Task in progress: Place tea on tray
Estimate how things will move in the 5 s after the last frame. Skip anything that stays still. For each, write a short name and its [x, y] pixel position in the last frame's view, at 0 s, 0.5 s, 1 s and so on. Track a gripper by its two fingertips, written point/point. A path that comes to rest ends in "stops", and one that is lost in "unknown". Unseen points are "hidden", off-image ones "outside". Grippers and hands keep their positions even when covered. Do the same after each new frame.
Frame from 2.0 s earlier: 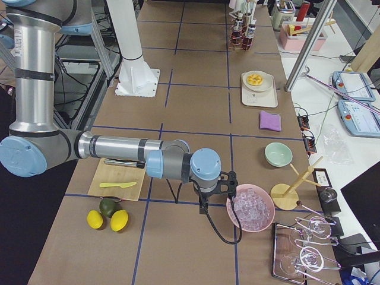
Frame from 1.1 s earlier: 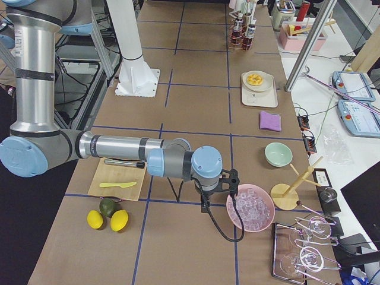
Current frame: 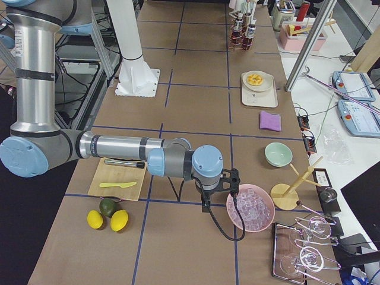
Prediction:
robot's left gripper: outside outside outside outside outside outside/[227, 2] [229, 4]/[229, 9] [230, 9]/[230, 15] [232, 13]/[232, 19] [233, 14]/[233, 21] [235, 13]/[235, 20]
robot's right gripper: [206, 184]/[206, 206] [207, 183]/[206, 206] [207, 182]/[207, 204] [209, 178]/[209, 201] stops

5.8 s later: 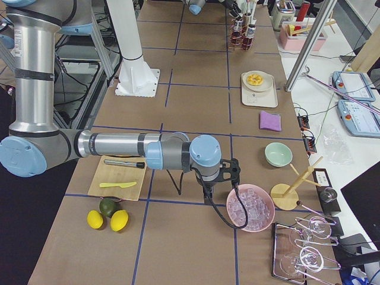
dark tea bottle with white cap: [237, 30] [237, 30] [237, 30] [237, 28] [238, 24] [238, 18] [239, 11] [234, 10] [228, 23] [222, 42] [216, 60]
robot's left gripper: [239, 14]/[239, 20] [240, 14]/[240, 20] [241, 15]/[241, 19] [241, 15]/[242, 17] [243, 8]/[243, 11] [243, 4]/[243, 6] outside outside [230, 12]/[230, 14] [222, 34]/[222, 37] [218, 49]/[219, 52]

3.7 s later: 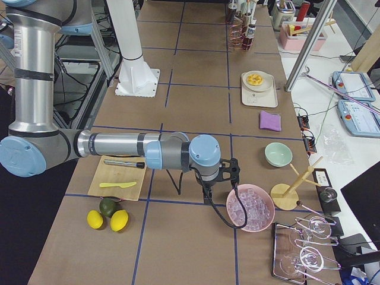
dark tea bottle with white cap: [232, 11] [226, 29] [220, 48] [214, 66] [213, 70] [212, 72] [211, 74] stops
robot's left gripper: outside [226, 20]/[226, 22] [220, 41]/[220, 43] [219, 52]/[219, 54] [218, 56]/[218, 58] [217, 58]/[217, 61] [216, 57]/[216, 61] [215, 50]/[214, 57] [214, 41]/[213, 48] [210, 28]/[210, 36] [207, 19]/[206, 27]
robot's right gripper: [207, 177]/[208, 199] [206, 178]/[206, 200] [206, 177]/[207, 200] [207, 177]/[207, 199] [207, 177]/[207, 199] [207, 177]/[207, 199] [207, 177]/[207, 199] [210, 174]/[210, 196] [220, 150]/[221, 170] [224, 119]/[227, 137] [229, 88]/[230, 103]

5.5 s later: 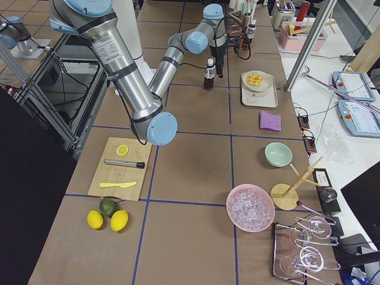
dark tea bottle with white cap: [209, 75] [209, 75] [209, 75] [209, 75] [209, 75] [209, 75] [210, 75] [218, 72] [230, 71] [246, 73] [253, 80]
robot's left gripper: [210, 13]/[210, 21] [214, 4]/[213, 12] outside/[215, 6] outside/[215, 3] stops
robot's right gripper: [221, 65]/[220, 77] [212, 55]/[210, 67] [208, 55]/[206, 65] [207, 58]/[206, 67] [208, 61]/[207, 68] [209, 62]/[208, 68] [208, 63]/[208, 67] [212, 60]/[212, 63] [234, 58]/[233, 61] [255, 63]/[256, 66] [262, 71]/[263, 74]

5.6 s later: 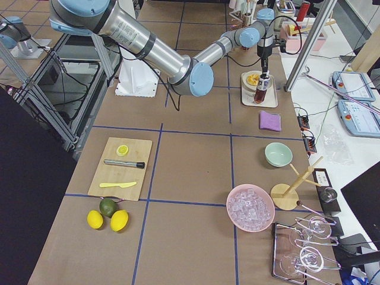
robot's left gripper: outside/[217, 2] outside/[217, 2] outside/[217, 3] outside/[216, 2] outside outside stops
robot's right gripper: [263, 74]/[263, 77] [263, 74]/[264, 77] [263, 68]/[265, 77] [262, 67]/[264, 79] [241, 93]/[246, 107] [222, 132]/[228, 150] [201, 167]/[204, 188] [199, 188]/[200, 210] [202, 186]/[202, 209] stops

